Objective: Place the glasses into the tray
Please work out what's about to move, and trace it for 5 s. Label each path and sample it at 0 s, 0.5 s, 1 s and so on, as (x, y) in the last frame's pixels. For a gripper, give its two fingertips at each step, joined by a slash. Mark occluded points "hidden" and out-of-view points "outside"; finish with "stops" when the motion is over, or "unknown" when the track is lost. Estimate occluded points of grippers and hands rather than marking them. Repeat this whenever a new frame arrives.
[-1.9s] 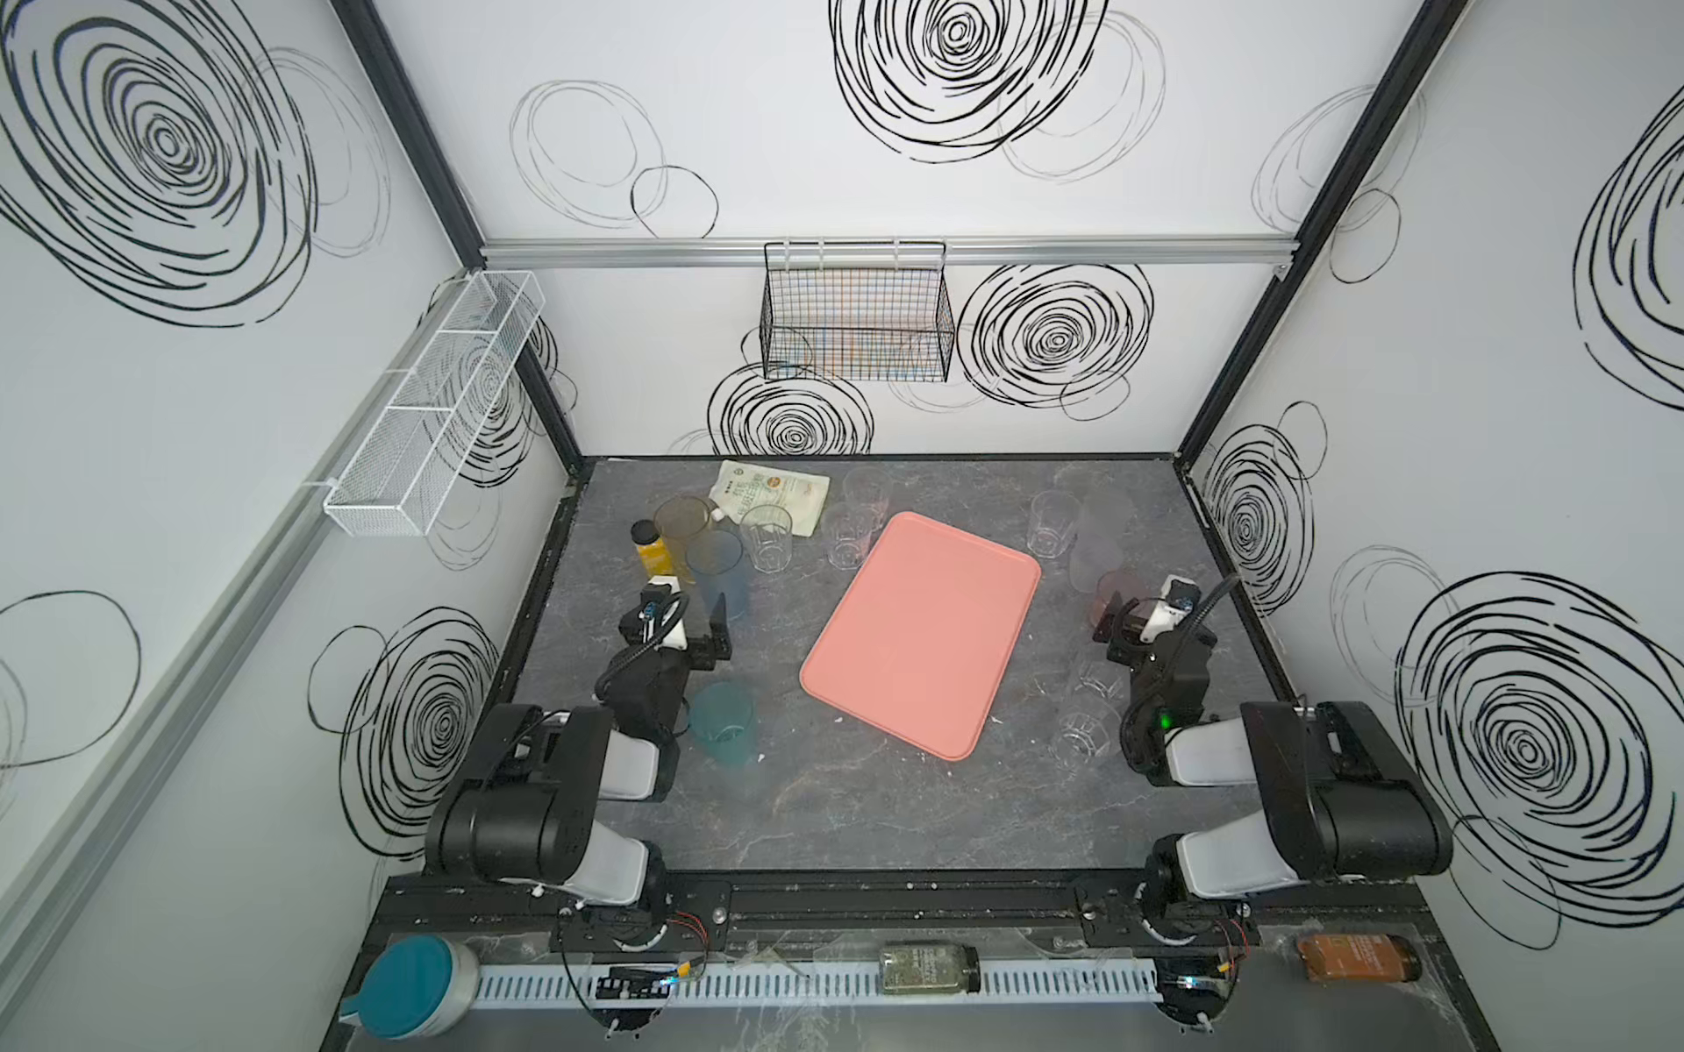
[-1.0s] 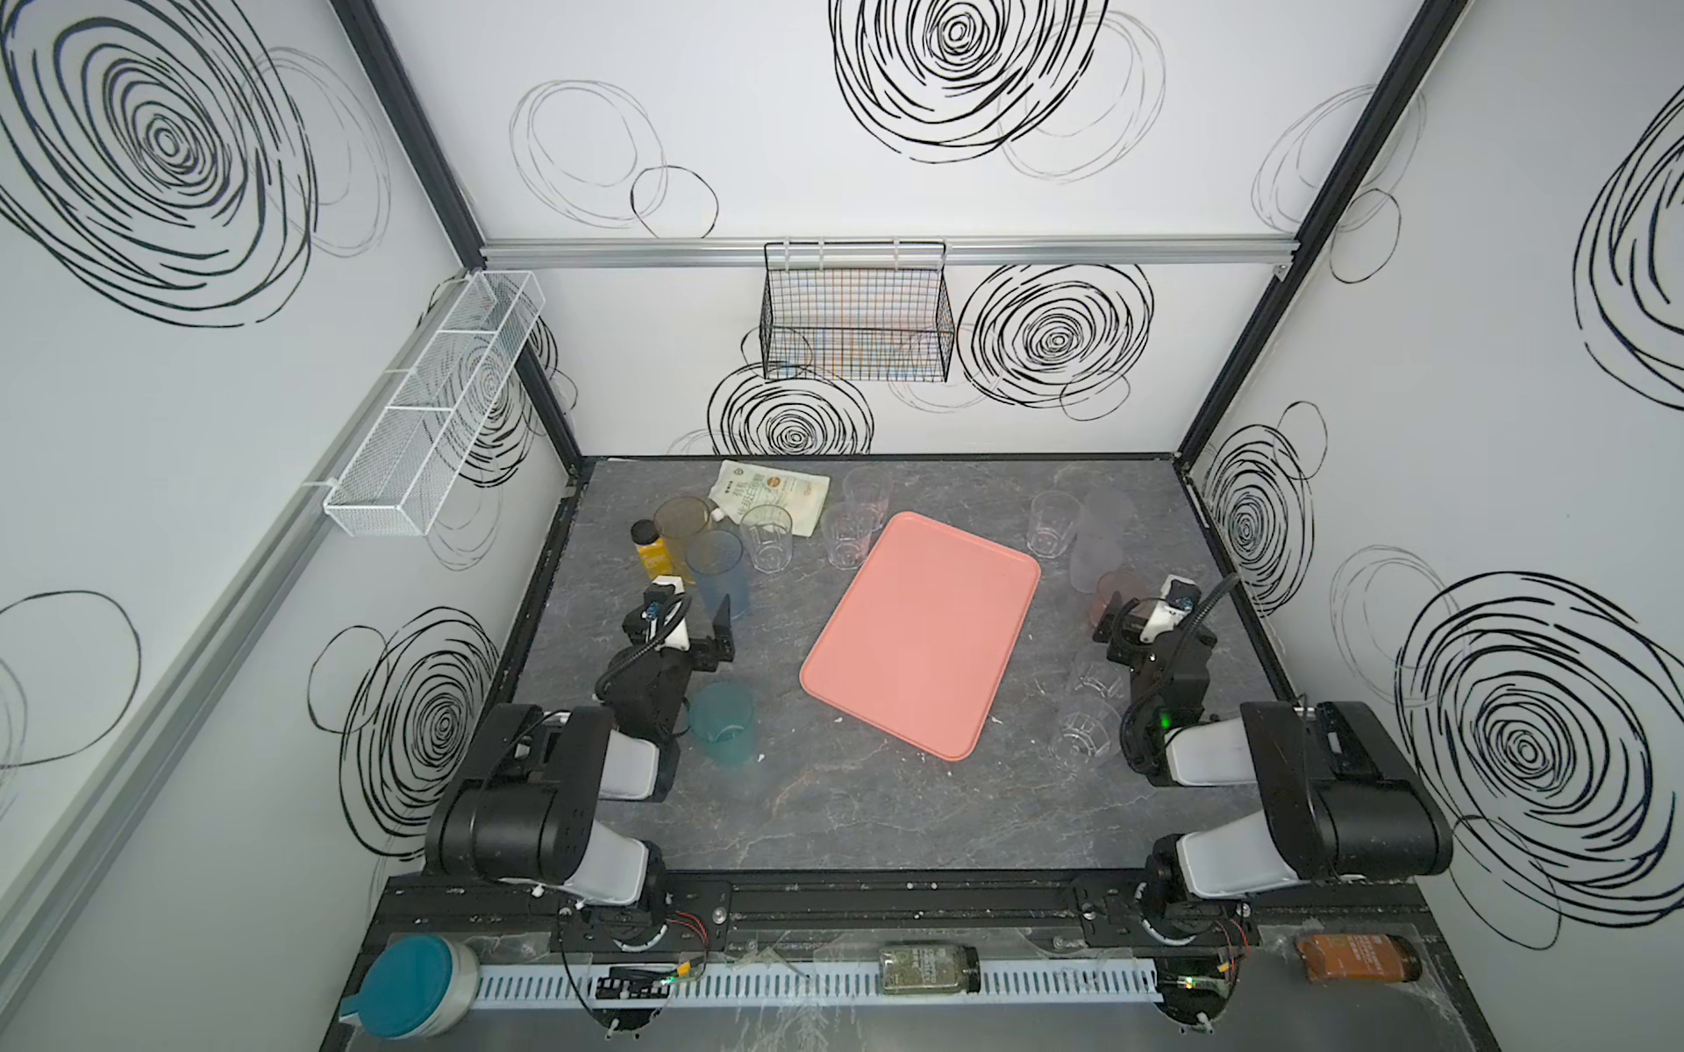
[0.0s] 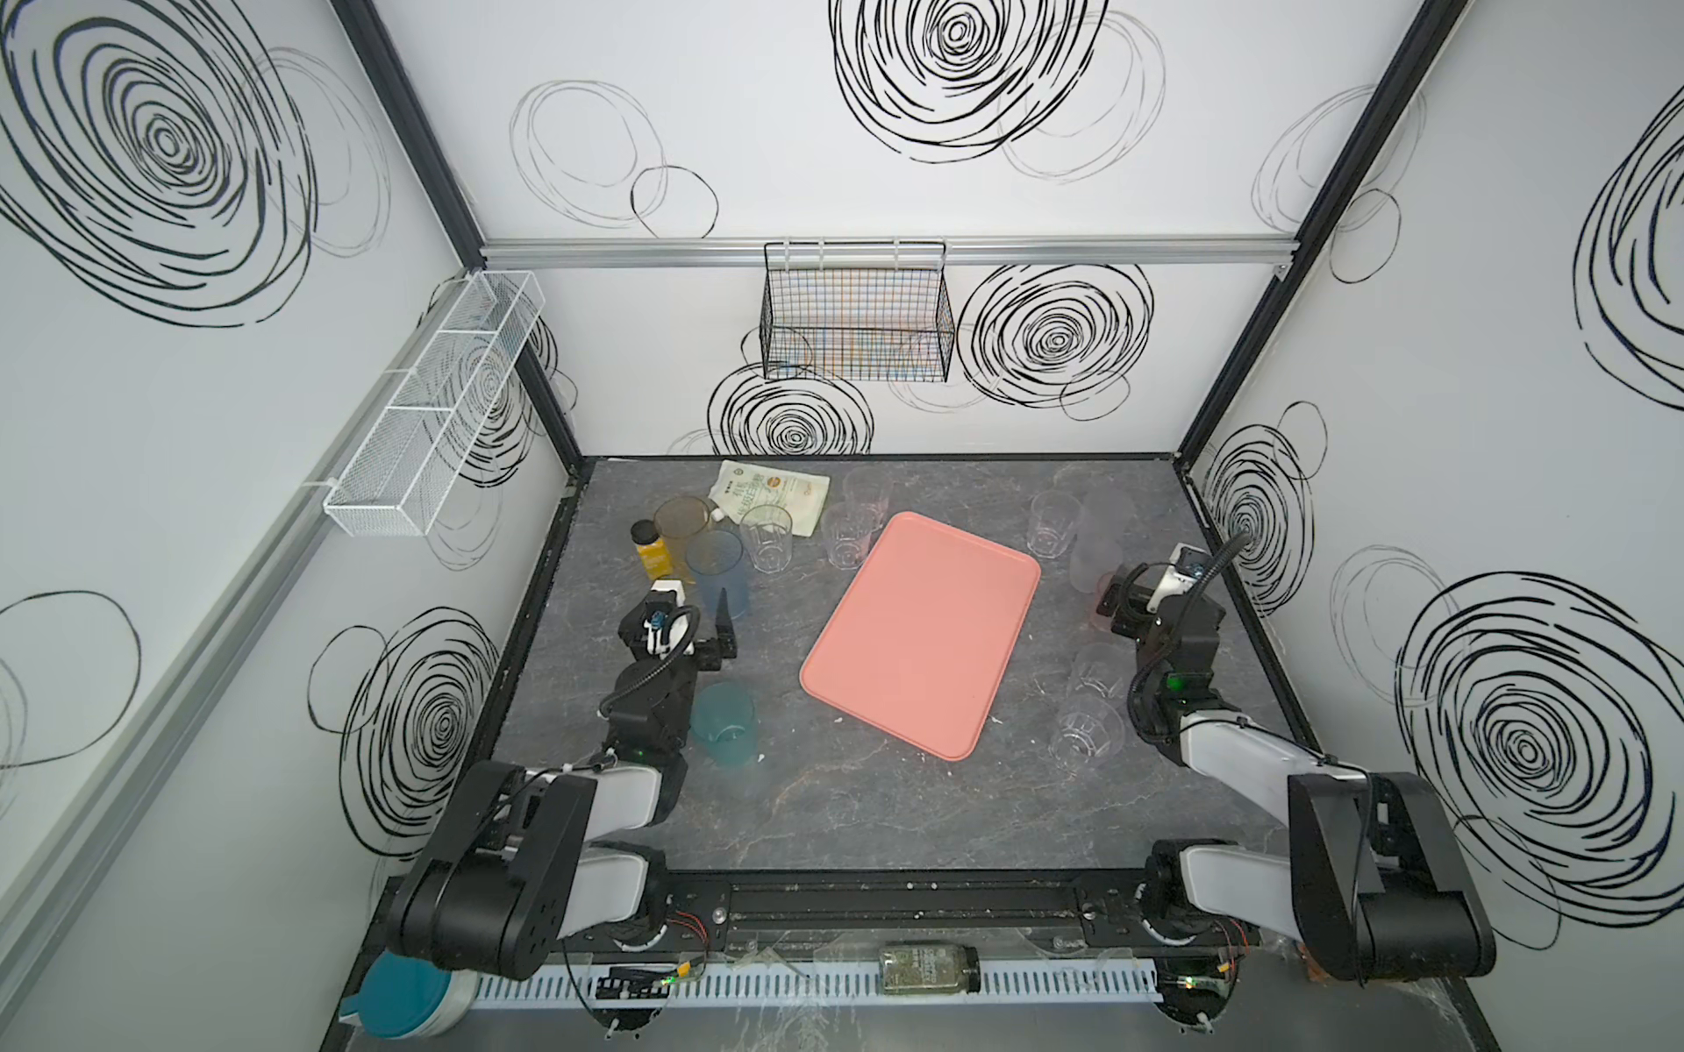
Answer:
robot's left gripper: (657, 593)/(722, 593) (648, 601)/(718, 590) (654, 579)/(718, 559) (708, 605)/(766, 591) (806, 645)/(873, 659) (800, 648)/(863, 654) (786, 644)/(850, 651) (799, 657)/(867, 671) (857, 718)/(919, 746) (833, 700)/(894, 718) (817, 671)/(876, 682)
robot's right gripper: (1116, 566)/(1183, 585) (1128, 542)/(1183, 576) (1081, 581)/(1138, 607) (988, 633)/(1037, 640) (930, 692)/(981, 691) (915, 712)/(965, 709) (869, 780)/(914, 768) (934, 653)/(980, 652) (989, 633)/(998, 633) (996, 679)/(1001, 679) (950, 732)/(955, 731)

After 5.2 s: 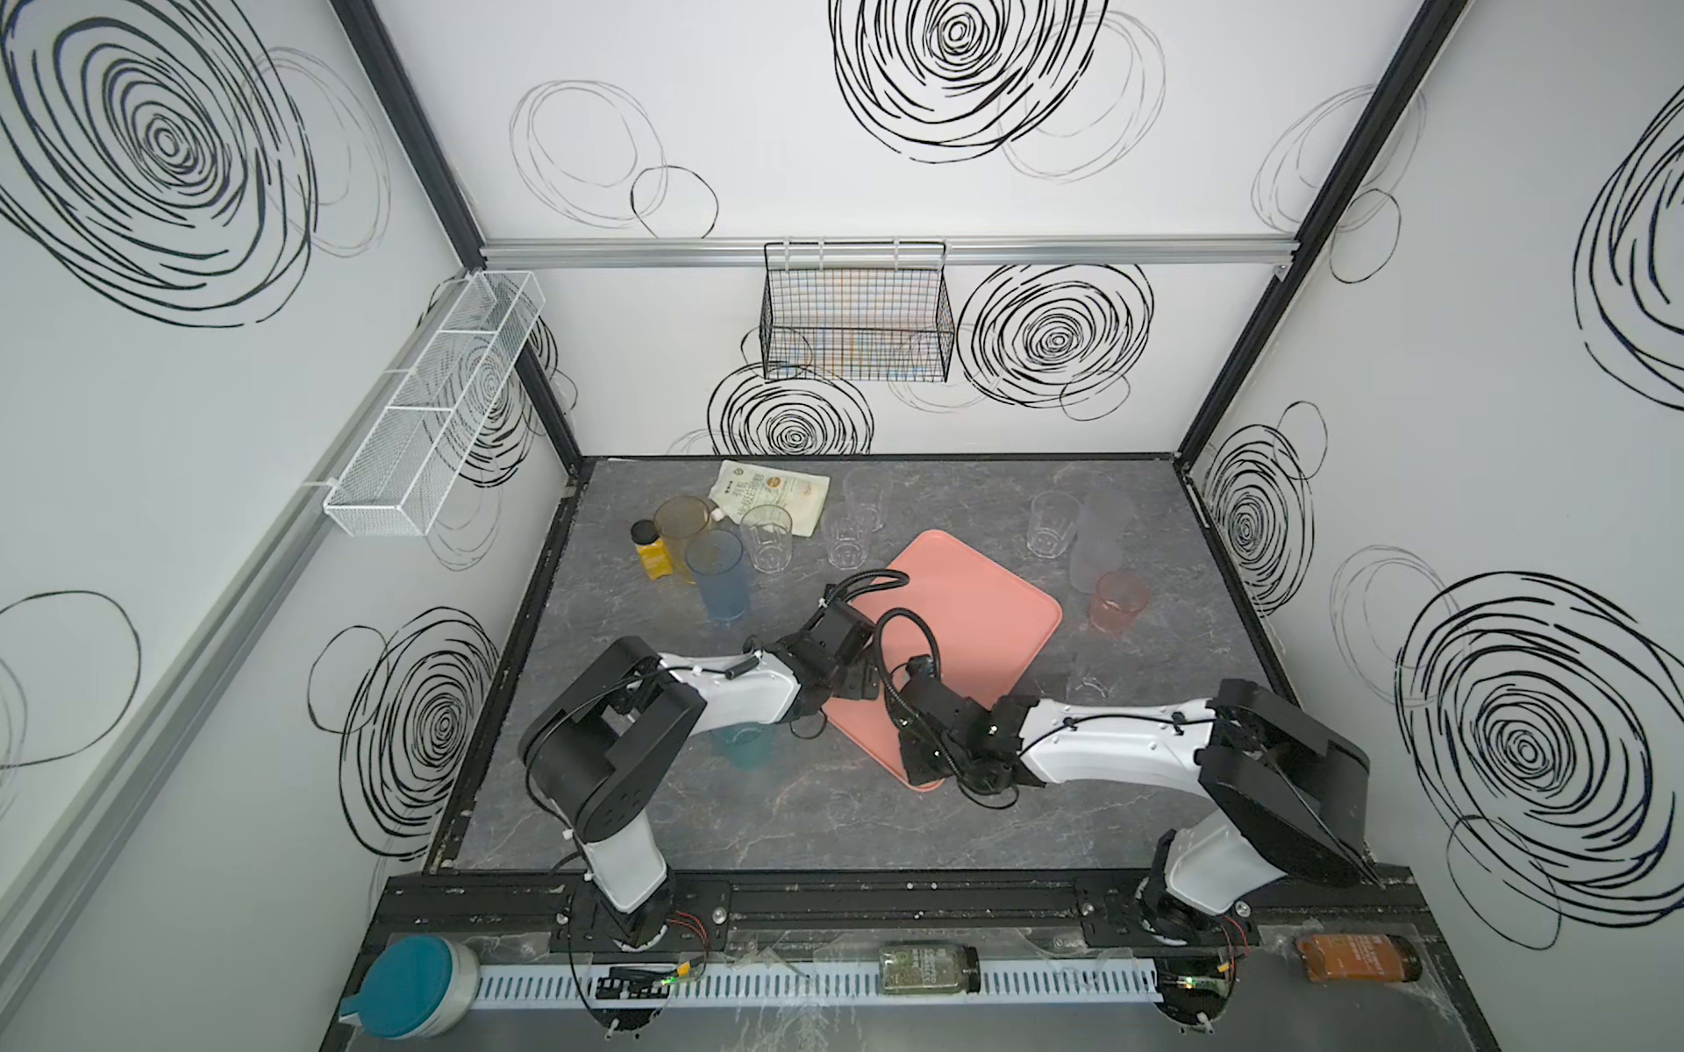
robot's left gripper: (810, 657)/(869, 664) (804, 636)/(862, 642) (819, 607)/(883, 615) (854, 718)/(918, 741) (822, 722)/(884, 733) (821, 673)/(881, 680) (815, 634)/(873, 638) (834, 604)/(883, 610) (844, 587)/(902, 600) (747, 587)/(815, 592) (659, 618)/(726, 604)
robot's right gripper: (905, 762)/(908, 761) (836, 777)/(842, 775) (974, 654)/(999, 656) (997, 595)/(1034, 605) (988, 600)/(1017, 608) (1007, 642)/(1031, 649) (1004, 653)/(1031, 659) (995, 663)/(1022, 668) (995, 658)/(1030, 661) (936, 661)/(970, 658) (829, 689)/(864, 680)

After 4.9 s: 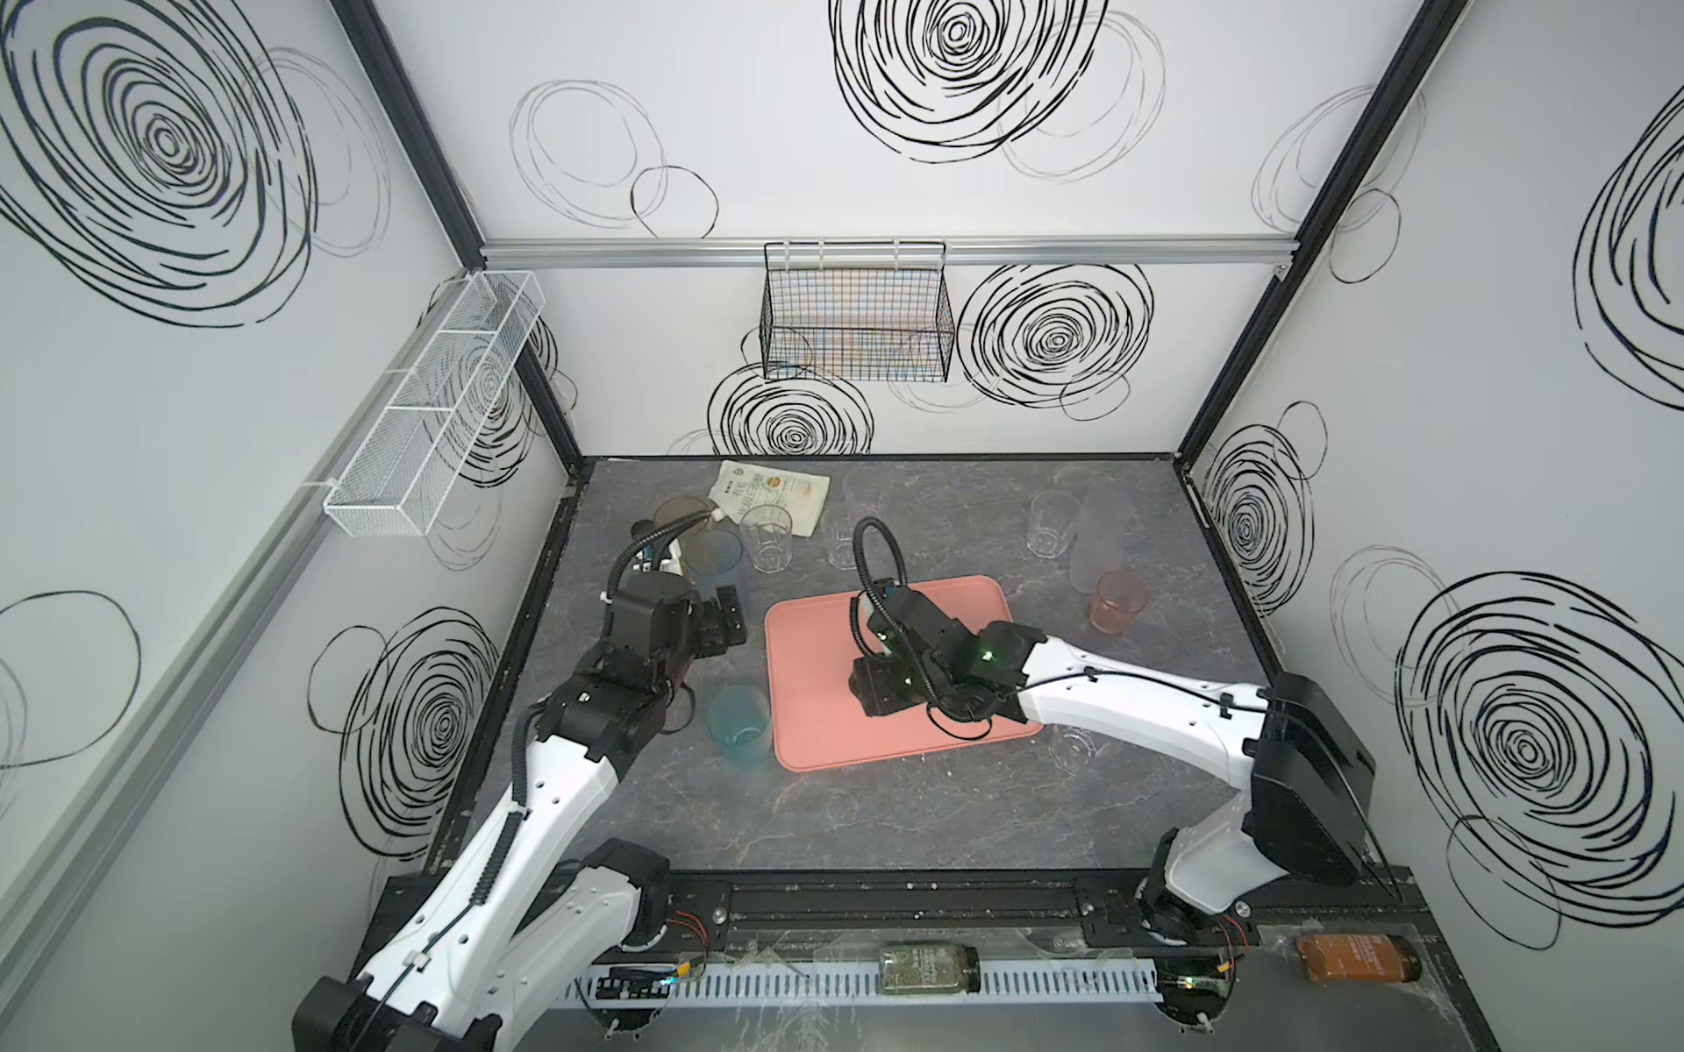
blue glass: (721, 573) (721, 573) (721, 573) (721, 573) (721, 573) (721, 573) (723, 572) (722, 563) (757, 579) (780, 603) (788, 595)
robot's left gripper: (664, 606)/(731, 592) (624, 642)/(688, 617) (627, 594)/(686, 568) (668, 566)/(713, 554) (677, 560)/(709, 552) (686, 557)/(699, 554) (691, 560)/(694, 560) (687, 563)/(689, 563) (717, 567)/(719, 567) (754, 599)/(757, 599) (763, 571)/(766, 571)
robot's right gripper: (847, 688)/(881, 678) (762, 709)/(797, 694) (806, 661)/(840, 651) (855, 684)/(887, 677) (858, 689)/(889, 683) (861, 691)/(892, 685) (861, 690)/(892, 685) (865, 688)/(895, 684) (877, 687)/(907, 684) stops

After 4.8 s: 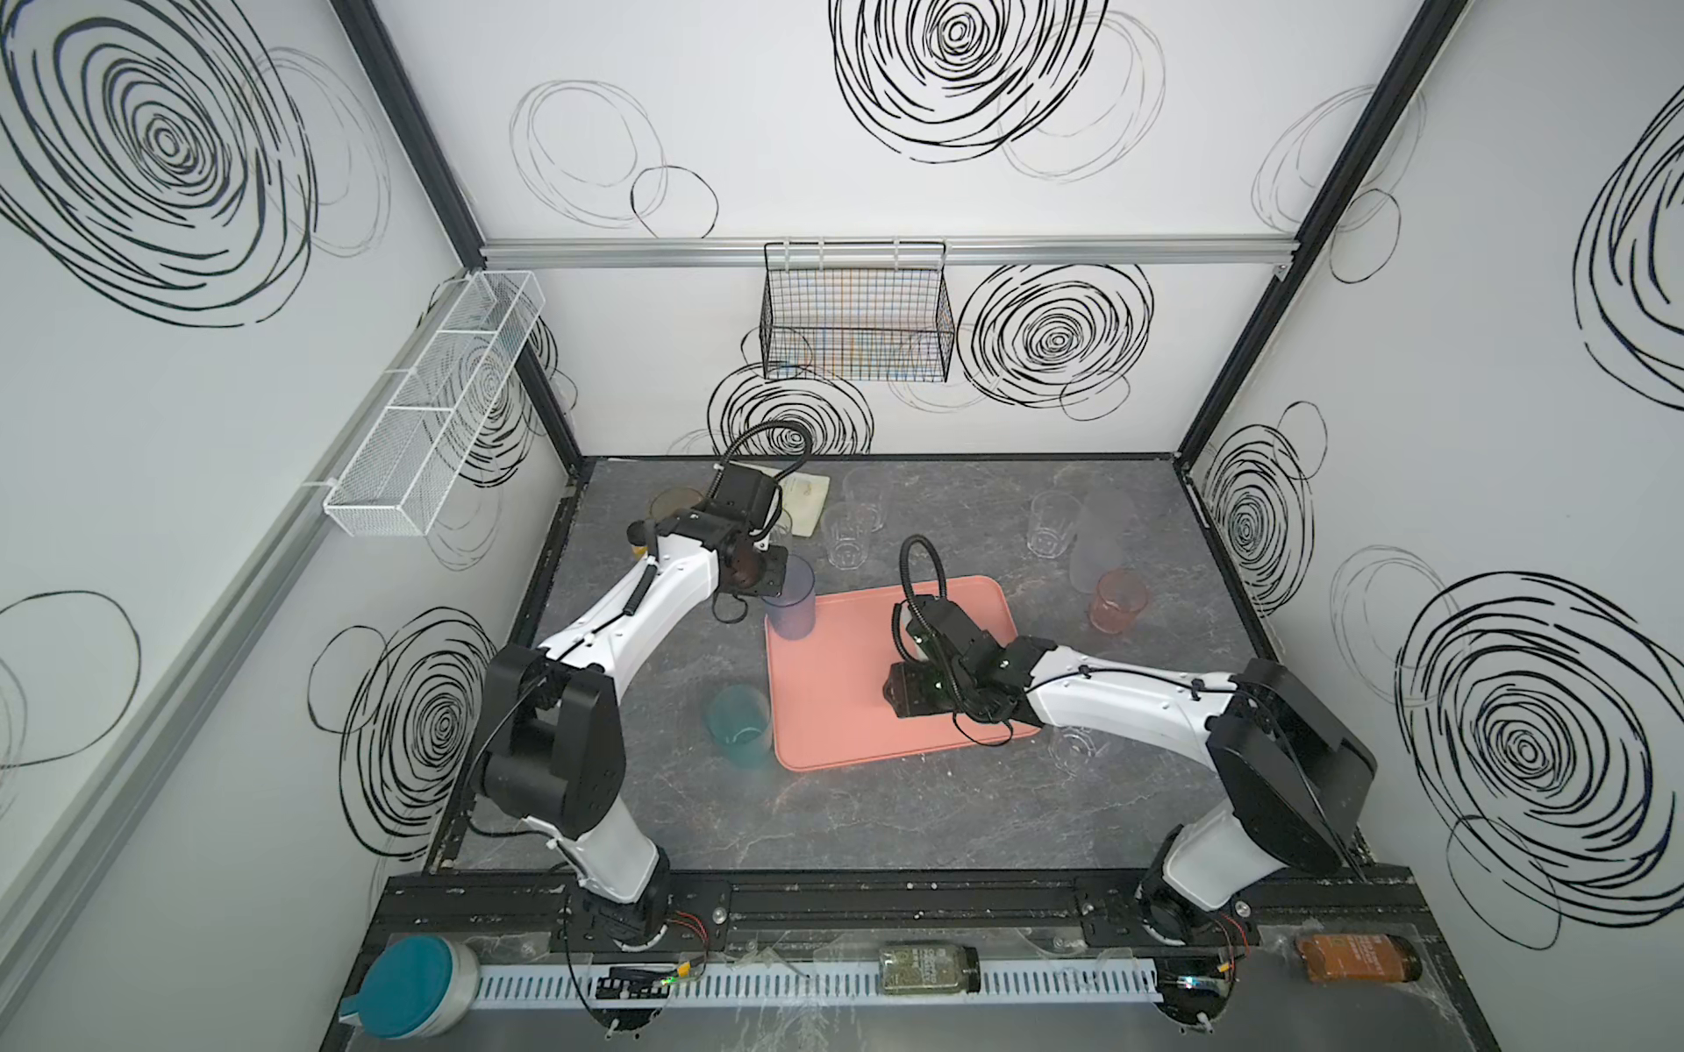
amber glass: (687, 534) (687, 534) hidden (687, 534) (687, 534) (689, 531) (707, 515) (810, 512) (867, 544) (860, 579) (857, 582)
robot's left gripper: (760, 578)/(763, 578) (760, 567)/(772, 569) (735, 531)/(770, 534) (628, 502)/(666, 490) (643, 492)/(671, 486) (654, 516)/(672, 513) (671, 516)/(674, 516) (707, 467)/(710, 467) (852, 547)/(854, 548) (835, 571)/(837, 573) (831, 555)/(845, 561)
robot's right gripper: (882, 696)/(912, 693) (882, 692)/(911, 689) (882, 692)/(912, 689) (880, 690)/(910, 687) (880, 680)/(909, 677) (873, 679)/(903, 675) (871, 672)/(900, 668) (896, 665)/(927, 662) (954, 649)/(984, 652) (931, 675)/(960, 677) (912, 650)/(940, 653)

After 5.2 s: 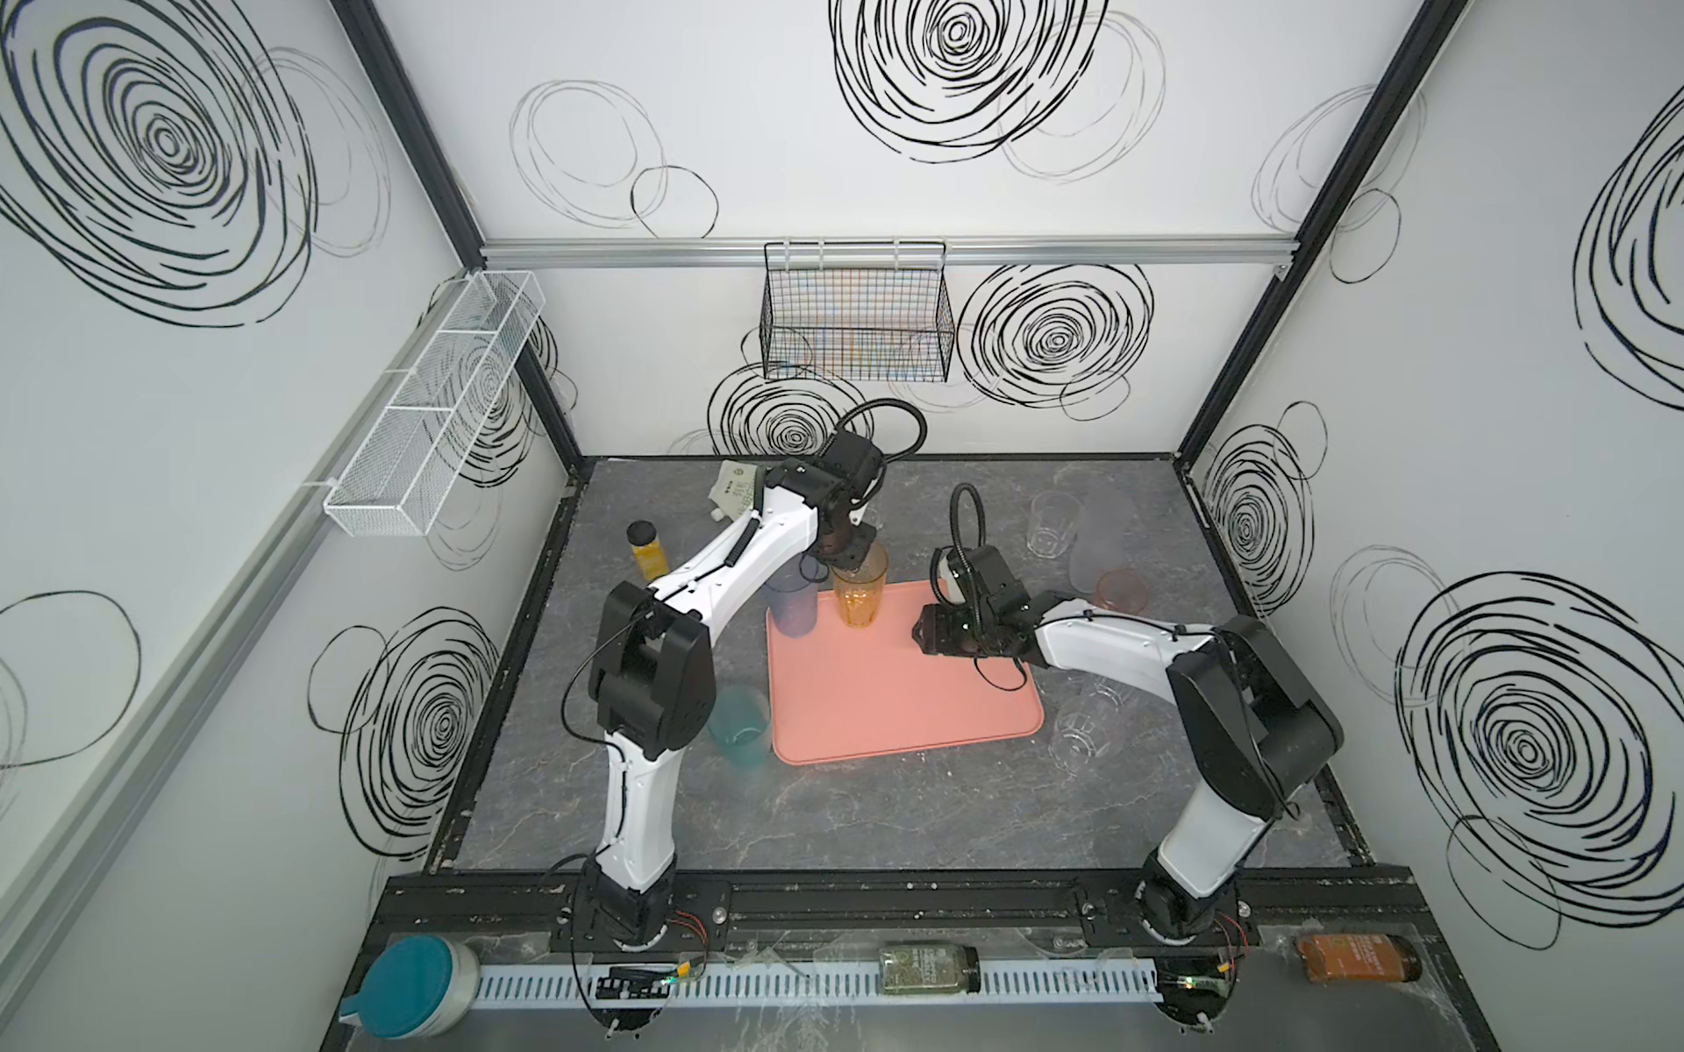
teal glass: (739, 726) (739, 726) (739, 726) (739, 726) (739, 726) (739, 726) (739, 726) (739, 726) (746, 730) (791, 704) (906, 642)
robot's left gripper: (832, 547)/(847, 554) (815, 521)/(839, 530) (686, 521)/(734, 519) (667, 537)/(715, 529) (649, 571)/(706, 553) (641, 572)/(693, 550) (645, 576)/(695, 554) (637, 619)/(694, 595) (613, 619)/(671, 591) (618, 613)/(679, 587) (723, 603)/(790, 596)
robot's right gripper: (911, 634)/(938, 638) (889, 610)/(915, 615) (868, 604)/(893, 609) (867, 610)/(893, 614) (867, 623)/(897, 623) (859, 613)/(890, 611) (871, 640)/(903, 636) (786, 699)/(819, 685) (747, 715)/(766, 705) (774, 704)/(777, 702) (927, 622)/(930, 621)

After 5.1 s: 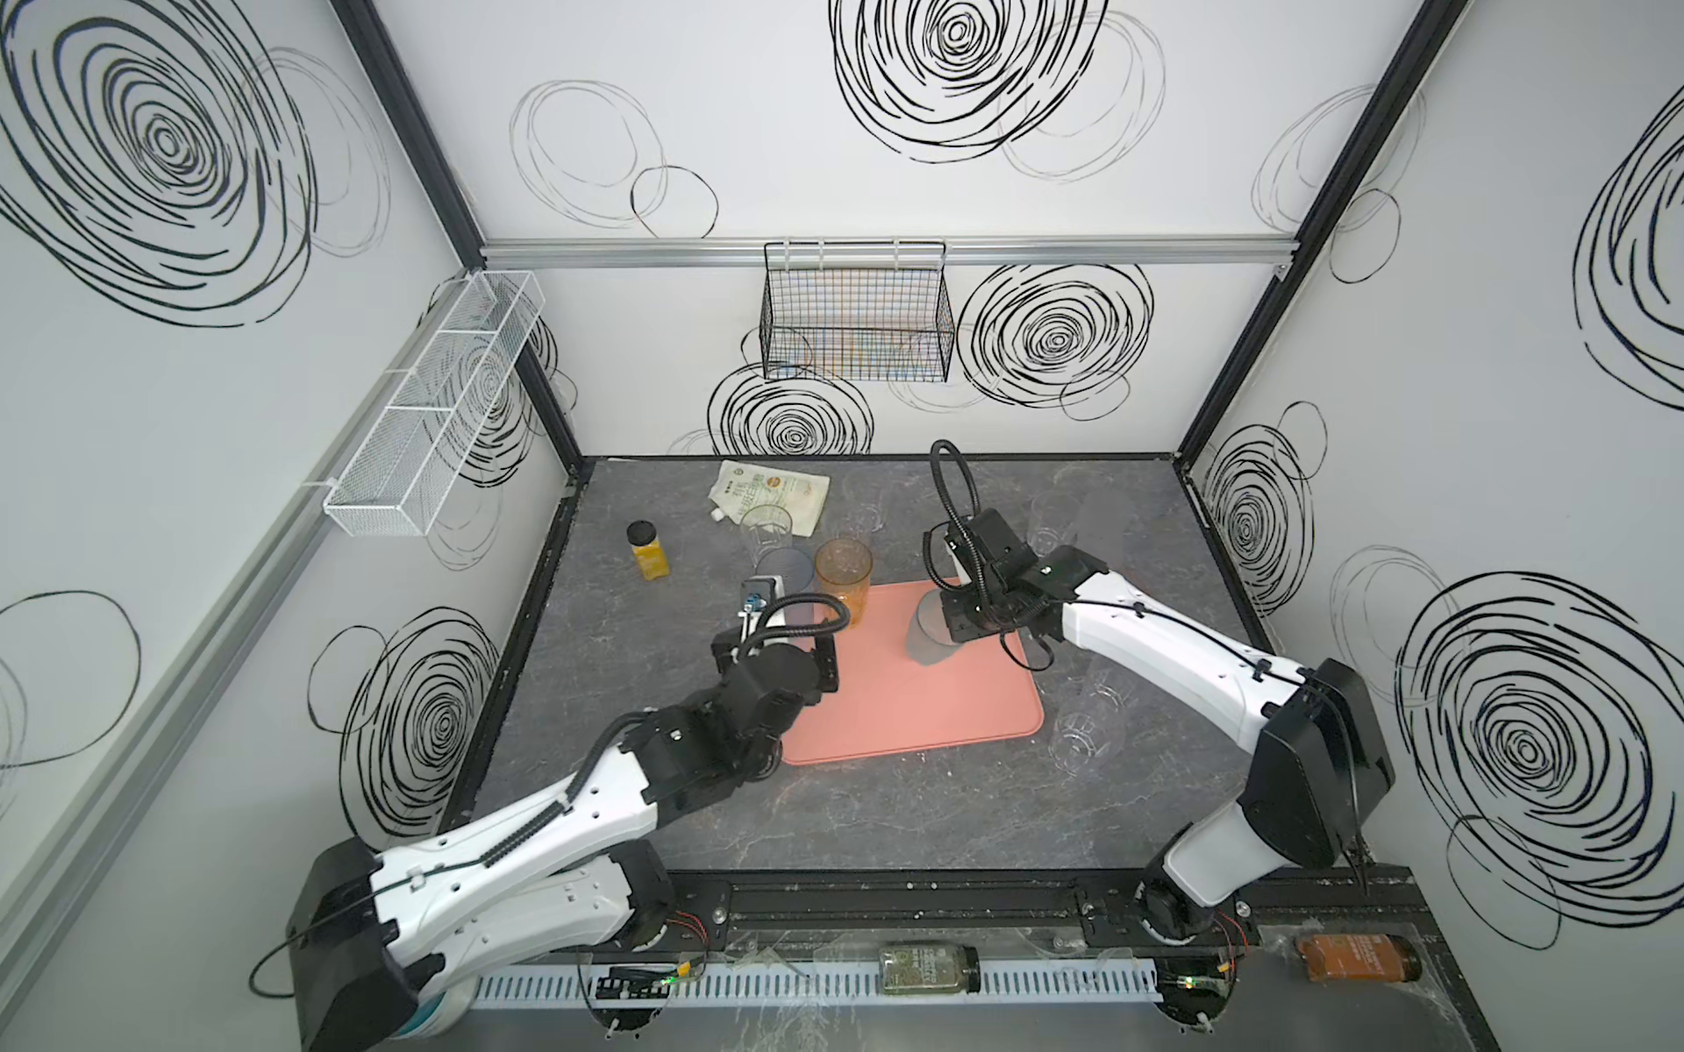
teal glass: (937, 626) (913, 589) stops
robot's left gripper: (757, 624)/(825, 624) (750, 637)/(819, 634) (729, 636)/(797, 628) (700, 628)/(767, 614) (689, 639)/(755, 623) (690, 640)/(756, 624) (694, 642)/(760, 627) (719, 645)/(784, 635) (794, 621)/(862, 630) (876, 639)/(944, 662) (891, 673)/(955, 701)
robot's right gripper: (953, 617)/(957, 616) (932, 582)/(935, 581) (923, 571)/(930, 569) (901, 551)/(926, 547) (837, 533)/(868, 529) (839, 555)/(864, 550) (845, 557)/(865, 552) (855, 555)/(882, 548) (958, 532)/(992, 530) (1102, 595)/(1138, 604) (1083, 589)/(1111, 596)

